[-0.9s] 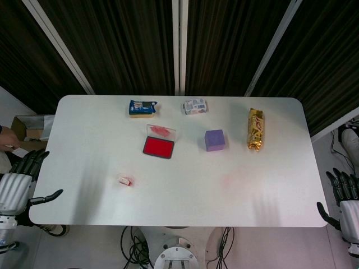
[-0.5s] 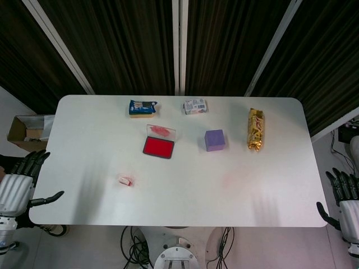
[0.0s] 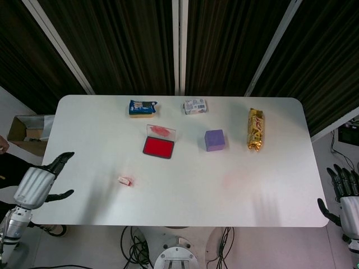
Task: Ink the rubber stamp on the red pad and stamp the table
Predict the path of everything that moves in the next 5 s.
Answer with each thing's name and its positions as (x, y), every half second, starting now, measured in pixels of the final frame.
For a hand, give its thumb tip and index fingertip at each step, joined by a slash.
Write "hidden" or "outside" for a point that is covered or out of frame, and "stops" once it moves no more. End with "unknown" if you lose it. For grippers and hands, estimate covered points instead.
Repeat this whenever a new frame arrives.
small white and red rubber stamp: (125, 181) (125, 181) (125, 181) (125, 181) (125, 181) (125, 181) (128, 177) (141, 161) (151, 147) (154, 143) (156, 142)
left robot hand: (73, 191)/(73, 153) (99, 194)/(112, 169) (117, 192)/(128, 173) (123, 187)/(130, 175) (122, 185)/(127, 177) (124, 184)/(127, 177) (128, 180)/(130, 173) (142, 164)/(143, 156) (151, 151)/(152, 142) (154, 147)/(156, 138) (156, 146)/(157, 138)
right robot hand: (319, 199)/(328, 168) (324, 201)/(334, 170) (322, 200)/(332, 169) (324, 200)/(334, 169) (324, 200)/(334, 169) (323, 200)/(332, 170) (322, 200)/(331, 169) (324, 201)/(333, 170) (325, 201)/(334, 170) stops
human hand: (2, 152)/(6, 150) (3, 113)/(6, 110) (4, 115)/(8, 112) (24, 119)/(29, 118) (23, 118)/(26, 117) (19, 122)/(23, 122) (18, 123)/(23, 123) (18, 123)/(22, 123) (17, 123)/(22, 123) (18, 122)/(22, 122) (20, 121)/(24, 122)

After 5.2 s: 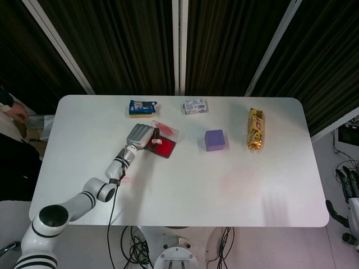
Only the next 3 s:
small white and red rubber stamp: (156, 141) (144, 155) (123, 178) (120, 183) (120, 181) stops
left robot hand: (156, 145)/(157, 137) (143, 159)/(144, 151) (122, 180)/(123, 174) (119, 186)/(120, 179) (119, 183)/(120, 177) (119, 182)/(122, 176) (117, 181)/(123, 171)
right robot hand: (327, 200)/(337, 170) (322, 200)/(331, 169) (319, 201)/(327, 170) stops
human hand: (21, 121)/(26, 123) (20, 125)/(24, 126) (13, 146)/(17, 146) (11, 147)/(15, 146) (20, 124)/(25, 126) (19, 139)/(23, 140) (13, 155)/(19, 156)

